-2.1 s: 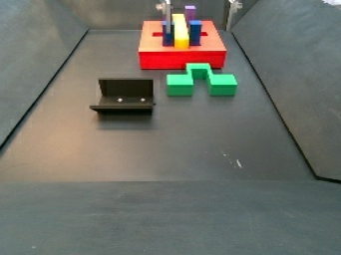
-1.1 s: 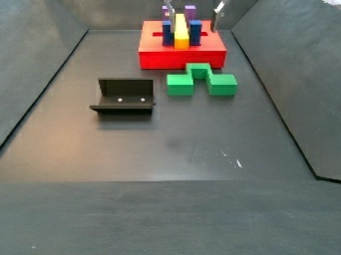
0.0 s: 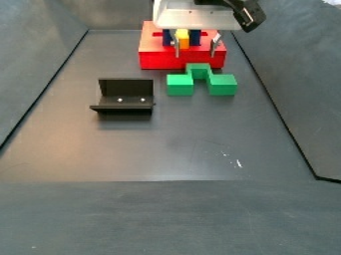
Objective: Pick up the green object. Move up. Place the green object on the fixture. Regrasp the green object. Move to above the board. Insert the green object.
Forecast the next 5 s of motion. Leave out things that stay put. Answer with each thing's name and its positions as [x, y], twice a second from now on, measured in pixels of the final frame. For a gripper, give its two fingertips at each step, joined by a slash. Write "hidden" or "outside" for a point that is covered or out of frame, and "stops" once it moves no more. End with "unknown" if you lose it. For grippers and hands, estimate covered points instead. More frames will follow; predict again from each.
green arch-shaped block: [201, 80] [201, 80] [201, 80] [201, 80] [202, 80] [206, 81] [206, 81] [205, 78] [206, 63] [192, 61] [174, 51]
gripper: [177, 54]/[208, 55] [178, 62]/[209, 63] [179, 67]/[209, 67] [179, 70]/[209, 70] [188, 71]/[202, 71] [192, 71]/[205, 71] [190, 71]/[204, 71] [190, 68]/[204, 68] [193, 53]/[207, 53] [180, 50]/[195, 51] [164, 36]/[180, 38]

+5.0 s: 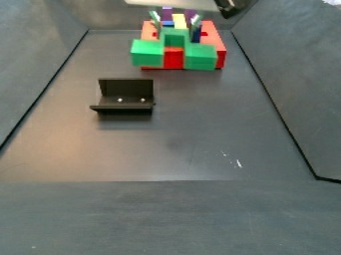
green arch-shaped block: [174, 51] [159, 39] [149, 39] [138, 38] [130, 45] [129, 66] [121, 73] [122, 78] [123, 83] [123, 86] [123, 86]
gripper: [164, 36]/[180, 38] [152, 22]/[169, 23] [146, 12]/[163, 12] [134, 12]/[152, 14] [121, 18]/[141, 20] [116, 42]/[135, 42] [108, 49]/[127, 49] [104, 57]/[122, 58] [112, 63]/[130, 64] [102, 63]/[141, 64] [99, 33]/[141, 36]

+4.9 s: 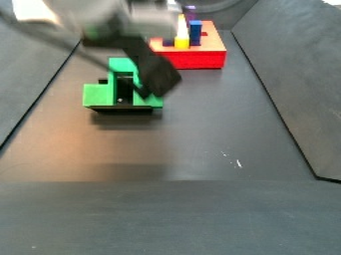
gripper: [101, 41]/[143, 44] [89, 28]/[131, 31] [78, 28]/[119, 29] [69, 30]/[113, 29] [71, 32]/[116, 31] [87, 33]/[131, 30] [95, 48]/[136, 46] [100, 61]/[139, 59] [105, 68]/[144, 65] [114, 70]/[137, 69] [116, 69]/[133, 68]

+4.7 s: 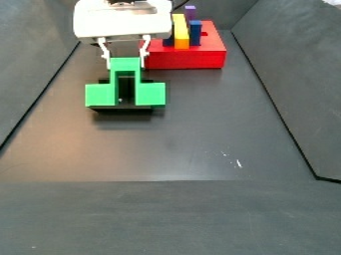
green arch-shaped block: [125, 85] [125, 83] [125, 81] [125, 79] [113, 2] hidden hidden hidden hidden hidden [179, 1]
gripper: [117, 69]/[134, 68] [117, 69]/[134, 68] [118, 69]/[135, 68] [115, 61]/[133, 60] outside outside outside outside outside outside outside

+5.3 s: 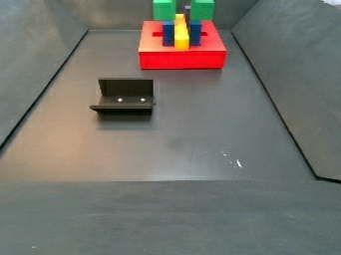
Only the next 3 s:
green arch-shaped block: [183, 4] [182, 7] [181, 13] [181, 19] [181, 21] [180, 24] [180, 32]
gripper: outside outside outside [174, 2]/[187, 2] [174, 4]/[187, 4] [174, 7]/[187, 7] [172, 20]/[185, 20]

